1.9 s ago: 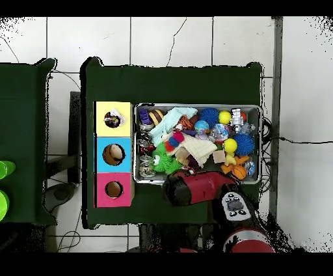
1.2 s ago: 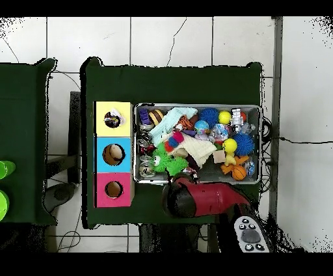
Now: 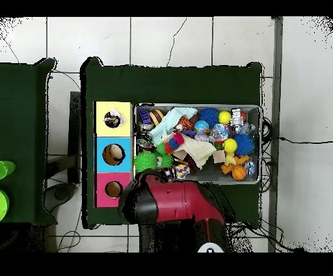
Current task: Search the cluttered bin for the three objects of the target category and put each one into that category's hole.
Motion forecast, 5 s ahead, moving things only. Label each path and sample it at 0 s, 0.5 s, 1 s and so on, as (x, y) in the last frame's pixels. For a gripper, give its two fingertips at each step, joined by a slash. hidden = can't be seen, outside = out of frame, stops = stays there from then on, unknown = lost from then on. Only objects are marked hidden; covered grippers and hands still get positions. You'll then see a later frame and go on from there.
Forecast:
polka-dot cloth: (181, 171) (182, 171) (183, 170) (182, 168) (181, 168) (182, 174) (177, 175) (150, 163) (126, 150) (122, 142) (120, 126)
gripper: (159, 169)/(159, 169) (174, 167)/(174, 167) (177, 171)/(187, 170) (176, 175)/(185, 173) (182, 173)/(182, 173) (184, 179)/(184, 179) (181, 186)/(181, 186) (154, 171)/(154, 171) (128, 157)/(128, 157) (124, 149)/(124, 149) (123, 136)/(123, 136)

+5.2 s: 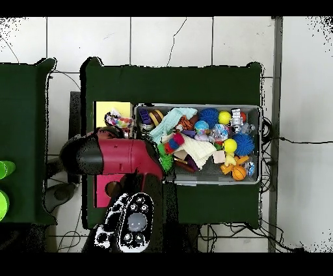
polka-dot cloth: (119, 120) (117, 112) (117, 115) (117, 113) (116, 108) (113, 111) (113, 112) (112, 113) (111, 116) (110, 119) (110, 120)
gripper: (121, 130)/(121, 130) (117, 117)/(117, 117) (119, 123)/(119, 123) (118, 120)/(118, 120) (115, 121)/(115, 121) (111, 122)/(111, 122) (111, 121)/(113, 122) (111, 123)/(114, 124) (110, 124)/(113, 125) (113, 135)/(116, 136) (115, 147)/(125, 150)

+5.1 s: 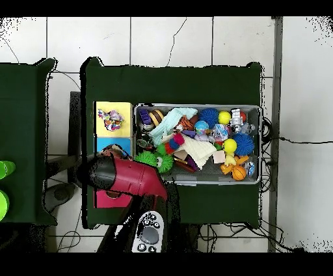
polka-dot cloth: (110, 120) (110, 120) (110, 120) (110, 120) (110, 120) (110, 120) (106, 123) (102, 125) hidden hidden (102, 125)
gripper: (116, 151)/(126, 155) (113, 175)/(116, 176) (115, 167)/(115, 167) (123, 137)/(123, 137) (133, 111)/(133, 111) (132, 114)/(132, 114) (113, 121)/(113, 121) (110, 129)/(110, 129) (114, 126)/(114, 126) (110, 132)/(110, 132) (91, 142)/(91, 142)

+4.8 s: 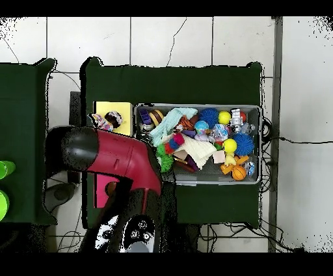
gripper: (96, 141)/(96, 141) (87, 135)/(87, 135) (89, 142)/(89, 142) (93, 166)/(93, 166) (97, 151)/(97, 151) (104, 124)/(104, 124) (122, 115)/(122, 115) (141, 118)/(141, 118) (130, 148)/(130, 148) (119, 165)/(119, 165) (93, 142)/(93, 142)

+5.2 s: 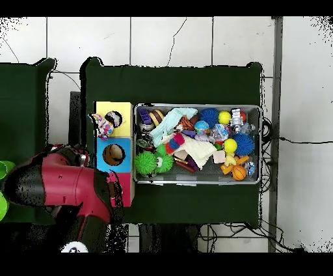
gripper: (78, 150)/(78, 150) (81, 166)/(81, 166) (92, 158)/(92, 158) (94, 136)/(94, 136) (128, 112)/(128, 112) (144, 110)/(144, 110) (121, 136)/(121, 136) (84, 134)/(84, 134) (82, 120)/(82, 120) (86, 148)/(86, 148) (98, 128)/(98, 128)

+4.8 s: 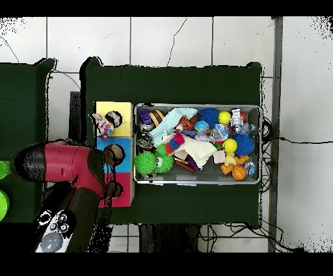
gripper: (88, 149)/(88, 149) (105, 115)/(105, 115) (131, 98)/(131, 98) (136, 118)/(136, 118) (76, 131)/(76, 131) (51, 136)/(51, 136) (65, 158)/(65, 158) (71, 162)/(71, 162) (80, 157)/(80, 157) (91, 153)/(91, 153) (92, 146)/(92, 146)

